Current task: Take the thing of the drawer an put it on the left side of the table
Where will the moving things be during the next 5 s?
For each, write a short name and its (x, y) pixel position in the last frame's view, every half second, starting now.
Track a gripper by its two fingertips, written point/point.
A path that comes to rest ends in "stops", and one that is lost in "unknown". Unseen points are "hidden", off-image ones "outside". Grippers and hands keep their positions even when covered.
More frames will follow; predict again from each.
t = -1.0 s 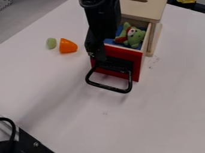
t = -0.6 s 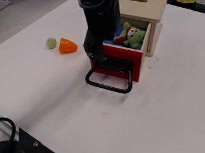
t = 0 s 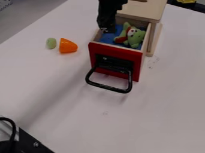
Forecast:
green plush bear: (131, 35) (131, 35) (131, 35) (131, 36) (130, 37) (130, 39) (128, 40) (121, 24) hidden (60, 0) (61, 10)
black robot gripper: (110, 33)/(113, 21) (120, 42)/(123, 29) (126, 50)/(128, 35) (130, 51)/(132, 36) (132, 51)/(134, 39) (131, 50)/(133, 41) (129, 50)/(130, 42) (120, 32)/(122, 25) outside (61, 0)/(64, 0) (65, 11)/(65, 8)

